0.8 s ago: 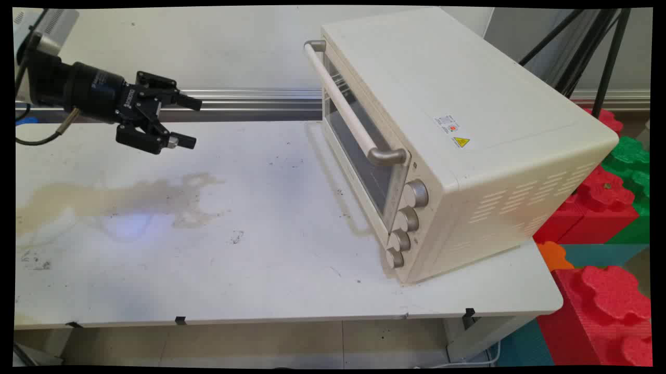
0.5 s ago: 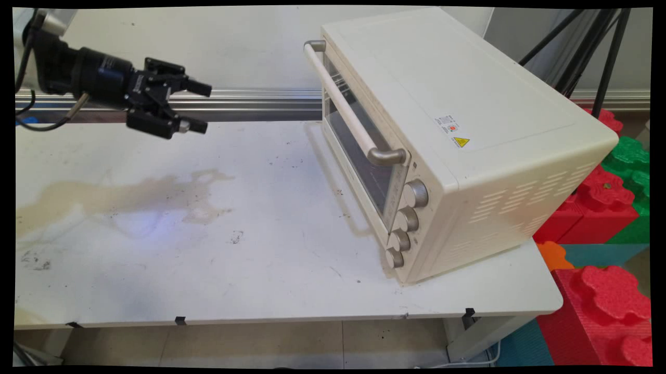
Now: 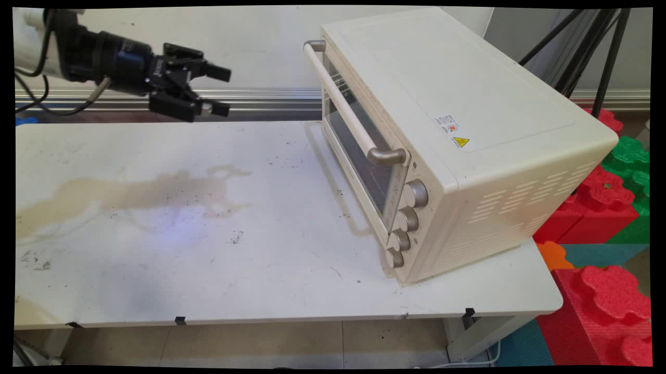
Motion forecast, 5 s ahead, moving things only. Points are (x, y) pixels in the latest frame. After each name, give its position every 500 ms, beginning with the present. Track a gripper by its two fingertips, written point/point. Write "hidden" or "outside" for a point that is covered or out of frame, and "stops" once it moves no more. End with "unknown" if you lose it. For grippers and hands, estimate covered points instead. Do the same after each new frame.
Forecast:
glass oven door with handle: (357, 139) (357, 139) (357, 139) (357, 139) (357, 139) (357, 139) (357, 139) (350, 141) (342, 142) (330, 149) (321, 158)
black two-finger gripper: (228, 110)/(230, 75) (266, 94)/(264, 60) (294, 93)/(289, 61) (321, 94)/(313, 63) (342, 90)/(334, 71) (348, 83)/(339, 84) (353, 89)/(339, 95) (344, 96)/(329, 103) (332, 104)/(317, 110) (310, 120)/(297, 126) (292, 137)/(280, 142)

